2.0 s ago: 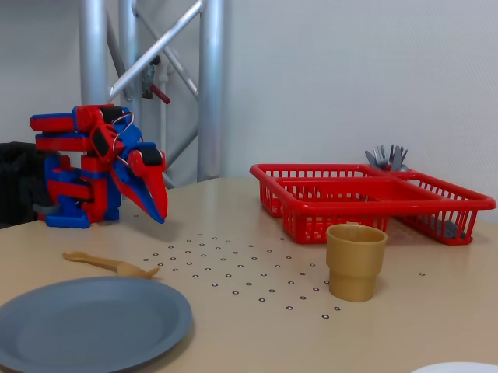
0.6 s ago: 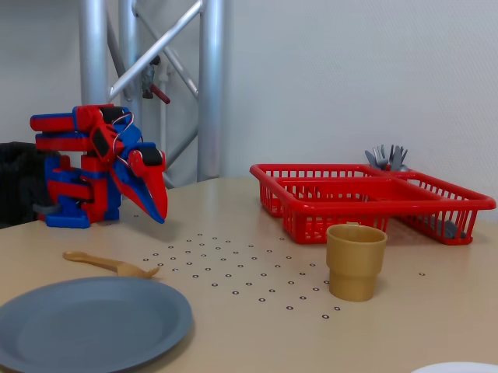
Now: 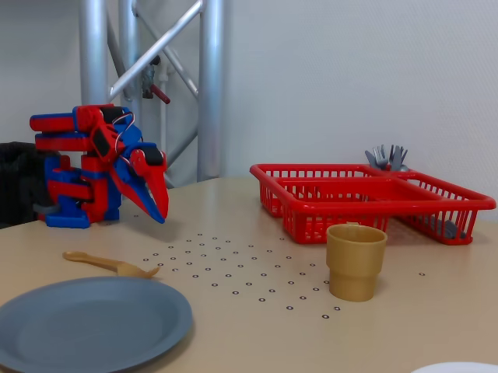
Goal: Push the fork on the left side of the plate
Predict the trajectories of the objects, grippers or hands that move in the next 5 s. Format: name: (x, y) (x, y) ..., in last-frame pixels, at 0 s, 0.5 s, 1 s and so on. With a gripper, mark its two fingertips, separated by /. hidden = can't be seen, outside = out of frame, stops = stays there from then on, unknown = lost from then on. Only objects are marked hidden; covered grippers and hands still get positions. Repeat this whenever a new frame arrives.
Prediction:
tan plastic fork: (114, 265) (114, 265) (114, 265) (114, 265) (114, 265) (114, 265) (114, 265) (114, 265) (118, 266) (128, 270) (141, 274)
red and blue gripper: (162, 222)/(166, 218) (160, 221)/(163, 218) (131, 216)/(137, 212) (85, 220)/(92, 216) (72, 231)/(79, 225) (58, 237)/(65, 232) (58, 242)/(65, 236) (57, 249)/(64, 244) (60, 255)/(67, 250) (70, 259)/(76, 255) (79, 265)/(85, 260)

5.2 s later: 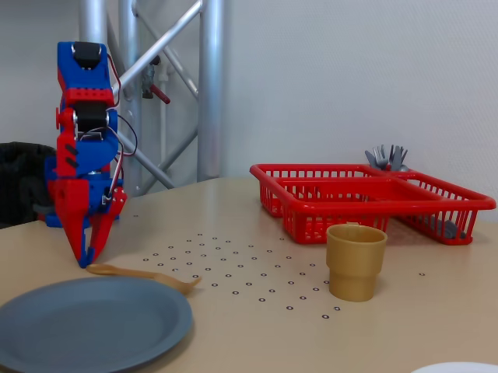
tan plastic fork: (146, 277) (156, 280) (163, 282) stops
red and blue gripper: (82, 267)/(89, 263) (90, 272)/(96, 268) (96, 272)/(102, 268) (132, 253)/(138, 249) (189, 224)/(194, 219) (200, 247)/(204, 242) (210, 269)/(215, 265) (216, 284)/(221, 279) (215, 286)/(221, 281) (225, 256)/(231, 252) (239, 219)/(243, 214)

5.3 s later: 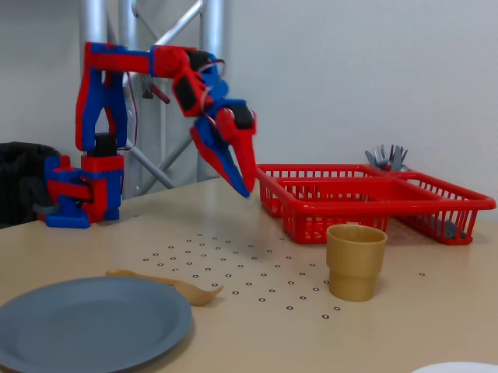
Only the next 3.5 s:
red and blue gripper: (247, 197)/(251, 192) (203, 180)/(206, 176) (156, 211)/(159, 207) (152, 217)/(155, 213) (148, 224)/(151, 220) (146, 228)/(149, 224) stops

